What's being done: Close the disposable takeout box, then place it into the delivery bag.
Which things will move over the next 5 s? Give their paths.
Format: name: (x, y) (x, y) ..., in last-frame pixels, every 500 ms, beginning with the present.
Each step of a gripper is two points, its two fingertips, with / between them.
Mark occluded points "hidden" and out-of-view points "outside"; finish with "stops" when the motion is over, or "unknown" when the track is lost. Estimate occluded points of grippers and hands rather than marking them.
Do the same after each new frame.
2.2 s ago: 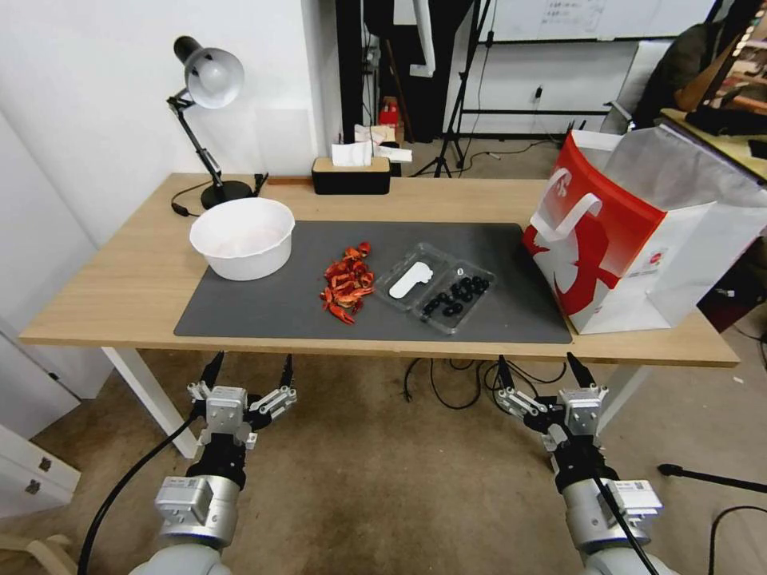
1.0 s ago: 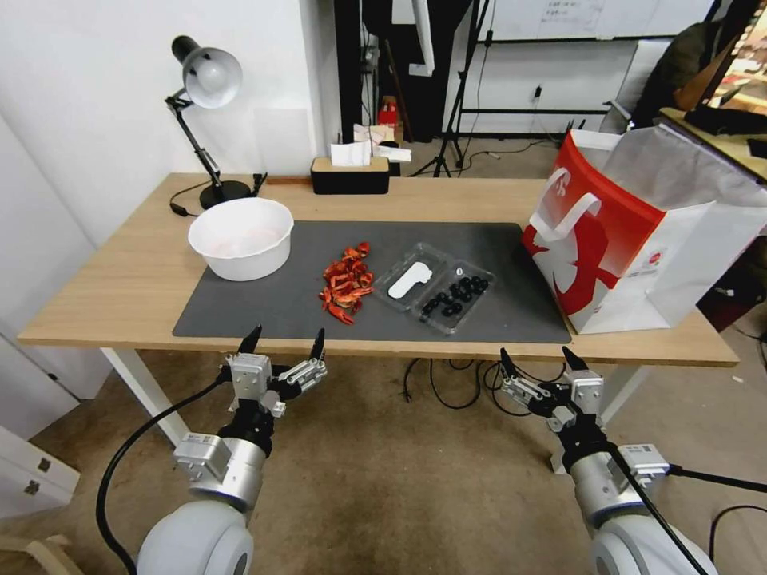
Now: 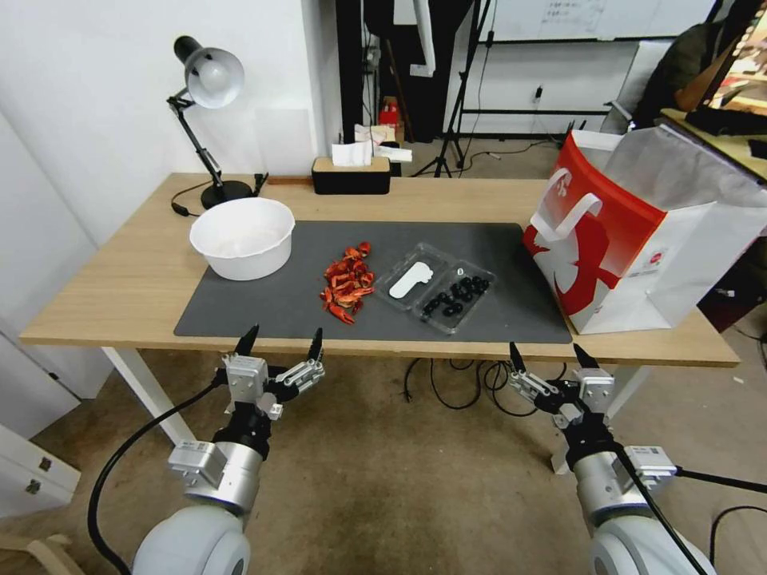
robot's left gripper: (259, 326)/(319, 329) (272, 324)/(326, 320) (297, 327)/(346, 320) (291, 330)/(342, 326) (295, 333)/(350, 335) (288, 331)/(343, 333) (284, 335)/(338, 335) stops
robot's right gripper: (575, 343)/(514, 341) (581, 343)/(519, 340) (576, 342)/(515, 339) (534, 327)/(481, 327) (523, 300)/(471, 307) (465, 295)/(424, 302) (454, 302)/(410, 308) (451, 319)/(406, 323) (446, 322)/(402, 324) (455, 316)/(411, 317) (469, 308)/(424, 308)

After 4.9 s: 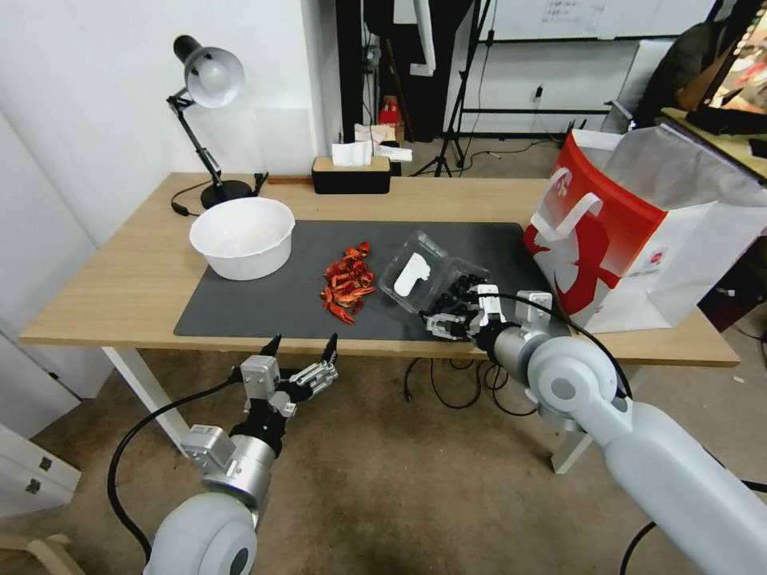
clear plastic takeout box: (435, 282) (429, 296) (430, 295) (430, 295) (430, 295) (431, 294) (433, 291) (436, 289) stops
robot's right gripper: (466, 310)/(422, 309) (473, 296)/(429, 294) (464, 277)/(422, 275) (449, 336)/(409, 337) (452, 346)/(411, 346) (459, 338)/(419, 335) (471, 327)/(432, 322) (483, 318)/(444, 311) (490, 315)/(452, 306) (532, 303)/(487, 300) (602, 326)/(545, 324)

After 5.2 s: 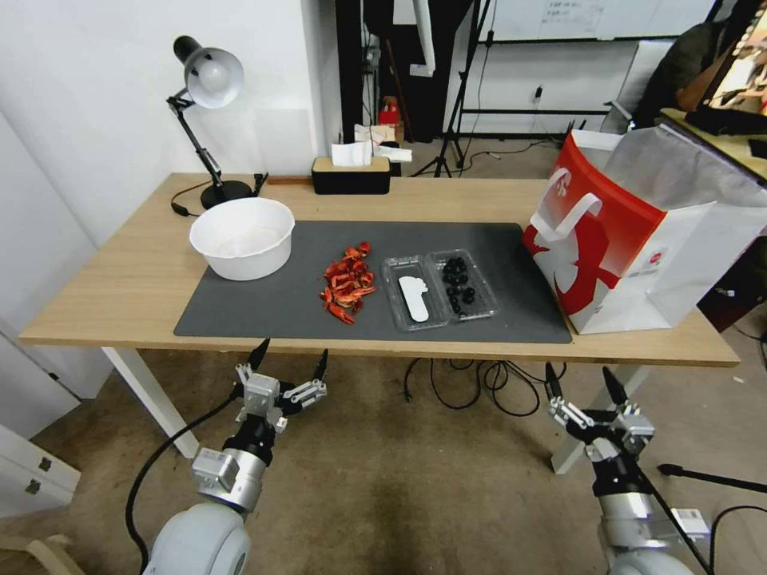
robot's left gripper: (271, 338)/(326, 349) (270, 347)/(325, 360) (274, 352)/(328, 363) (295, 341)/(343, 337) (354, 318)/(380, 290) (397, 318)/(427, 290) (402, 330)/(431, 297) (429, 335)/(460, 303) (442, 330)/(473, 297) stops
robot's right gripper: (605, 362)/(551, 359) (585, 375)/(534, 373) (578, 373)/(527, 372) (580, 362)/(528, 360) (578, 346)/(524, 345) (578, 356)/(523, 355) (574, 359)/(520, 358) (576, 365)/(522, 363) stops

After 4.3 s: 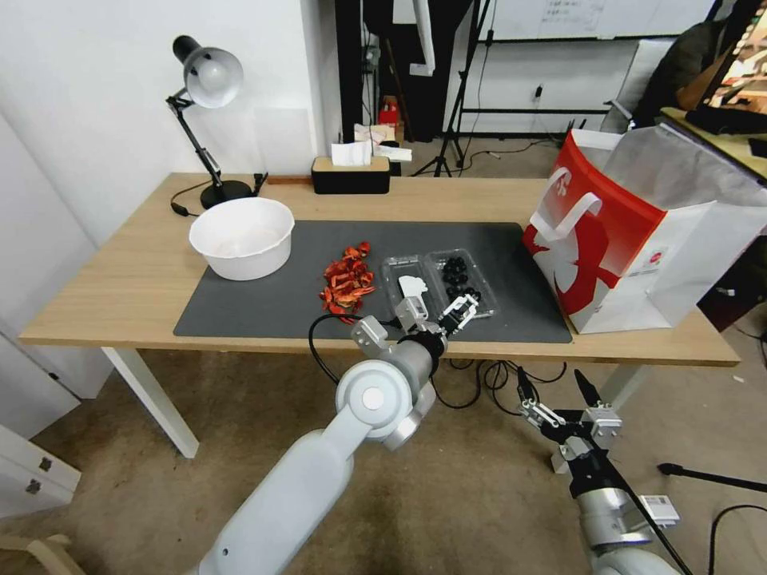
clear plastic takeout box: (439, 289) (439, 289) (439, 289) (439, 289) (441, 284) (451, 277) (453, 273) (453, 276) (455, 273) stops
robot's left gripper: (448, 329)/(478, 294) (446, 329)/(477, 295) (442, 329)/(472, 296) (437, 324)/(466, 291) (439, 317)/(467, 284) (439, 304)/(468, 271) (439, 290)/(468, 258) (438, 291)/(468, 260) (447, 285)/(478, 256) (448, 287)/(485, 262) (453, 288)/(492, 266)

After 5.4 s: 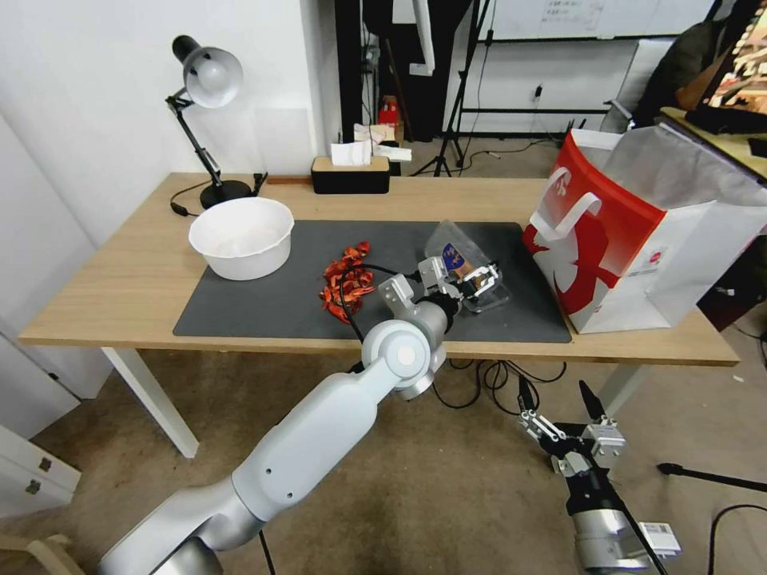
robot's left gripper: (457, 282)/(497, 262) (464, 266)/(502, 246) (476, 266)/(493, 260) (484, 285)/(484, 285) (474, 291)/(474, 290) stops
robot's right gripper: (581, 379)/(524, 374) (585, 383)/(527, 377) (585, 382)/(526, 377) (586, 379)/(528, 371) (618, 338)/(569, 319) (594, 320)/(569, 287) (540, 261)/(515, 231) (510, 258)/(474, 238) (497, 273)/(460, 256) (494, 270)/(455, 256) (485, 276)/(447, 262)

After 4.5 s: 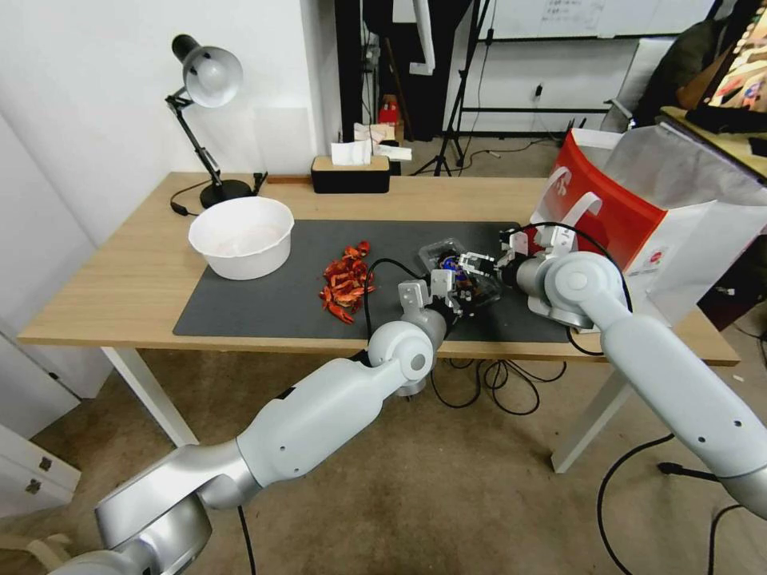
clear plastic takeout box: (459, 276) (458, 276) (457, 277) (457, 277) (457, 274) (448, 274) (445, 273) (474, 219) (551, 95) (622, 76) (643, 124)
robot's left gripper: (472, 290)/(472, 290) (472, 288)/(472, 288) (472, 287)/(473, 287) (471, 286)/(471, 286) (469, 284)/(469, 284) (453, 282)/(454, 282) (427, 289)/(427, 289) (357, 314)/(368, 314) (283, 333)/(326, 335) (280, 344)/(333, 346) (286, 348)/(338, 350)
robot's right gripper: (494, 270)/(455, 256) (485, 276)/(447, 262) (481, 281)/(452, 269) (478, 284)/(469, 280) (474, 283)/(474, 283) (467, 277)/(467, 277) (463, 275)/(463, 275) (467, 249)/(467, 249) (554, 96)/(554, 96) (655, 75)/(654, 74) (668, 130)/(668, 130)

